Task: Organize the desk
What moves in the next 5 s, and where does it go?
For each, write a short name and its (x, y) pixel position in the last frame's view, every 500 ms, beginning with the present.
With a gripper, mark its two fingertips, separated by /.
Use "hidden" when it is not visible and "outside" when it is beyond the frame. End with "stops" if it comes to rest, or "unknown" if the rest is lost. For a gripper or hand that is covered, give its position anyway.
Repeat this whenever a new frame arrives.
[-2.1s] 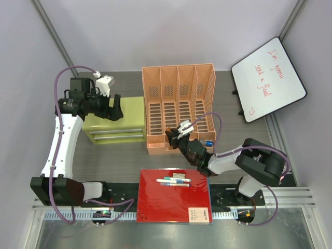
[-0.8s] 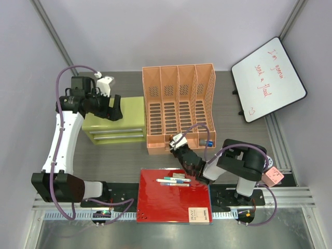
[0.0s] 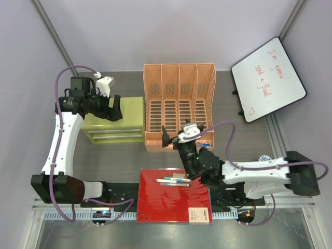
beige eraser: (178, 175) (178, 175) (178, 175) (178, 175) (179, 175) (182, 176) (188, 178) (189, 178) (189, 178) hidden hidden
robot's right gripper: (163, 125)/(185, 119) (148, 144)/(166, 132) (180, 166)/(194, 157) (171, 172)/(187, 166) (171, 173)/(187, 170) (175, 174)/(187, 172) (183, 171)/(185, 171) (181, 172)/(197, 168) (187, 177)/(200, 173) (185, 180)/(196, 176) (187, 180)/(193, 178)

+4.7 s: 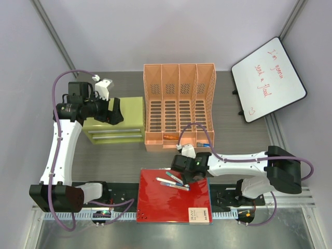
robot's right gripper: (186, 180)/(196, 177) (189, 179)/(190, 178) (187, 155)/(188, 154) (201, 129)/(202, 128) (191, 133)/(192, 131) (188, 140)/(188, 138) (192, 142)/(192, 140) (188, 145)/(194, 128) (176, 134)/(189, 119) (170, 165)/(185, 151) (172, 175)/(185, 163)

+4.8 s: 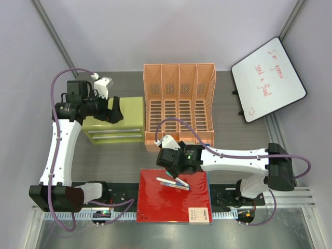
green-capped white marker: (178, 179) (178, 179) (178, 178) (178, 178) (178, 178) (178, 178) (174, 169) (166, 148) (154, 137) (150, 131) (154, 139)
robot's right gripper: (175, 169)/(188, 159) (169, 180)/(181, 169) (171, 178)/(180, 172) (170, 178)/(179, 172) (173, 174)/(181, 169) (177, 179)/(184, 175) (176, 177)/(176, 177) (168, 142)/(168, 142) (152, 136)/(152, 136) (150, 129)/(151, 128) (152, 135)/(158, 131)

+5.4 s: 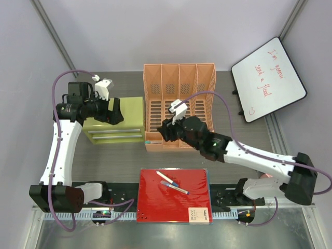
blue-capped white marker: (168, 179) (168, 179) (168, 179) (168, 179) (167, 176) (162, 154) (158, 140) (156, 139) stops
robot's right gripper: (158, 128)/(165, 123) (174, 169)/(179, 164) (166, 178)/(170, 172) (160, 177)/(163, 173) (163, 178)/(164, 177) (162, 143)/(162, 143) (156, 135)/(157, 135) (152, 127)/(152, 127) (153, 129)/(157, 127) (161, 128)/(169, 124) (192, 161)/(199, 157)

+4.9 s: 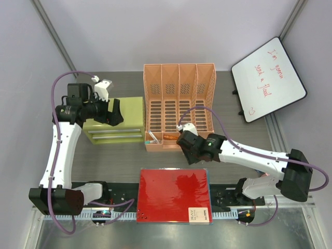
grey-capped pen: hidden hidden (197, 157) (197, 157) (197, 157) (196, 157) (194, 159) (193, 162) (191, 164) (181, 140) (152, 130)
robot's right gripper: (189, 158)/(197, 155) (195, 162)/(204, 158) (191, 160)/(199, 156) (188, 159)/(196, 156) (190, 153)/(197, 151) (190, 154)/(197, 151) (190, 158)/(198, 156) (187, 161)/(189, 160) (189, 161)/(191, 160) (178, 137)/(180, 135) (150, 128)/(151, 126)

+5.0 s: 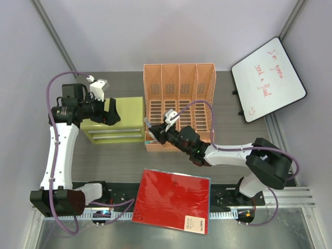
grey-capped pen: (151, 129) (151, 128) (153, 133) (154, 137) stops
red folder: (173, 201) (173, 201) (173, 201) (173, 201) (173, 201) (172, 198) (169, 193) (166, 188) (163, 182) stops
teal folder: (174, 201) (174, 201) (174, 201) (174, 201) (174, 201) (174, 200) (174, 200) (172, 194) (169, 186) stops
robot's left gripper: (105, 114)/(120, 118) (105, 114)/(120, 118) (104, 113)/(120, 118) (104, 113)/(119, 118) (104, 113)/(119, 118) (104, 113)/(119, 118) (102, 109)/(118, 115) (102, 109)/(118, 115) (108, 116)/(121, 124) (123, 144)/(130, 151) (124, 156)/(129, 163)
robot's right gripper: (150, 127)/(151, 126) (146, 124)/(147, 122) (149, 129)/(158, 122) (155, 162)/(160, 152) (186, 221)/(192, 212) outside/(201, 240) (194, 248)/(199, 237) (186, 217)/(194, 208) (187, 191)/(203, 184) (190, 182)/(208, 180) (182, 185)/(199, 184)

